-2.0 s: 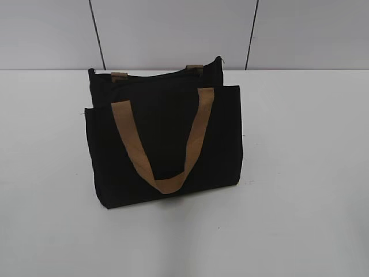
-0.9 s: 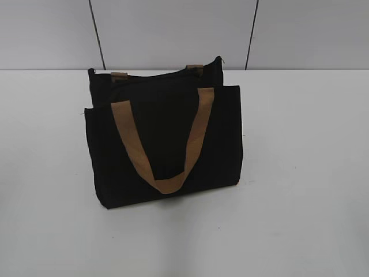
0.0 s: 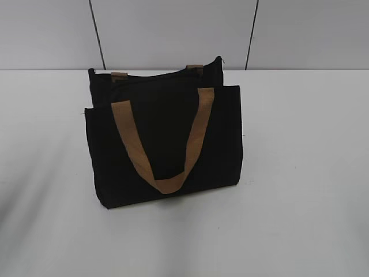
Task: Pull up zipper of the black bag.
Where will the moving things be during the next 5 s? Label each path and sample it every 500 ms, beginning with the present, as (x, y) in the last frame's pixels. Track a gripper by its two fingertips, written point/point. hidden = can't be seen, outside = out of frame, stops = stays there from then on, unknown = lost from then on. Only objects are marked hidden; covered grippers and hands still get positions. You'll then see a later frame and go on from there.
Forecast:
robot's left gripper: outside outside/(17, 108) (32, 126)/(51, 128) (68, 155)/(85, 160) (75, 160)/(89, 166) (90, 144)/(103, 151) (96, 134)/(108, 142) (101, 139)/(110, 146) (103, 147)/(108, 150) (87, 120)/(87, 120) (58, 78)/(58, 78)

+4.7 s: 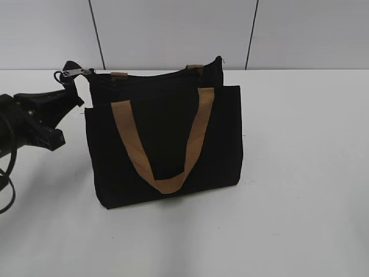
metal zipper pull: (72, 74) (78, 78) (85, 83) (91, 87) (92, 87) (92, 87) (92, 87) (91, 85) stops
robot's left gripper: (73, 96)/(73, 96) (55, 70)/(55, 70) (56, 54)/(56, 54) (66, 60)/(66, 60) (64, 59)/(64, 59) (64, 59)/(64, 59) (64, 60)/(64, 60) (64, 58)/(64, 58) (64, 52)/(64, 52) stops
robot's right gripper: outside outside outside (343, 157)/(364, 126) (221, 119)/(237, 94) (178, 95)/(194, 75) (131, 95)/(147, 74) (78, 121)/(93, 99) (83, 106)/(99, 87) (91, 108)/(105, 92) (90, 104)/(103, 95)

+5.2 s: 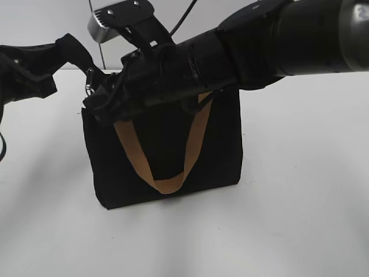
metal zipper pull: (89, 83) (88, 82) (89, 76) (89, 81) (89, 80) (94, 73) (104, 84) (118, 85) (156, 76) (202, 68) (201, 79)
robot's left gripper: (64, 51)/(64, 51) (64, 51)/(64, 51) (64, 48)/(64, 48) (64, 47)/(64, 47) (64, 45)/(64, 45) (61, 82)/(61, 82) (56, 105)/(56, 105) (45, 117)/(45, 117) (44, 116)/(44, 116) (44, 115)/(44, 115) (45, 119)/(57, 119)
robot's right gripper: (90, 104)/(102, 96) (89, 99)/(102, 93) (84, 83)/(97, 77) (87, 103)/(99, 95) (94, 99)/(94, 99) (103, 88)/(103, 88) (123, 83)/(123, 83) (131, 86)/(131, 86) (174, 69)/(174, 69) (217, 65)/(217, 65) (213, 63)/(222, 62)

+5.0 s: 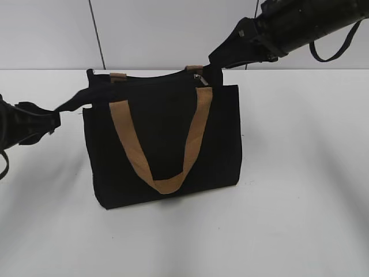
robot's left gripper: (44, 119)/(59, 119) (2, 124)/(30, 119) outside outside stops
robot's right gripper: (212, 62)/(224, 61) (237, 78)/(254, 71) (274, 102)/(296, 90) outside outside stops

